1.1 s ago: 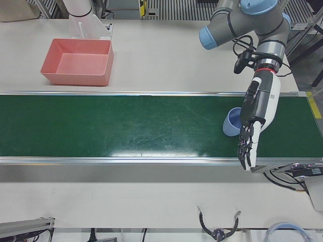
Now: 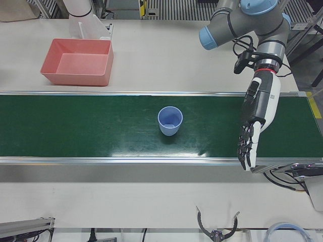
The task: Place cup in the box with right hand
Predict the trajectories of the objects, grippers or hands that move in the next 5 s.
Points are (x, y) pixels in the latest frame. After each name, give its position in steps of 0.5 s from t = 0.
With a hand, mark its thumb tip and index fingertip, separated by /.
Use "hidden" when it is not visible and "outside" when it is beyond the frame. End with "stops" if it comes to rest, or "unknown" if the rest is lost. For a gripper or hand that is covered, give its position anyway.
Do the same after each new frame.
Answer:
blue plastic cup: (170, 121) (137, 121) (104, 121) (72, 120) (41, 120) (13, 120) hidden hidden hidden hidden hidden

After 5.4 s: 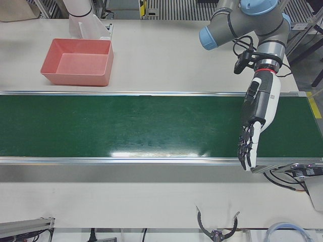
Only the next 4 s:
blue plastic cup: hidden hidden hidden (53, 46) (58, 59) (61, 69) stops
left robot hand: outside outside outside (42, 34)/(62, 55) (26, 21)/(36, 47) (14, 11)/(15, 41) outside outside outside

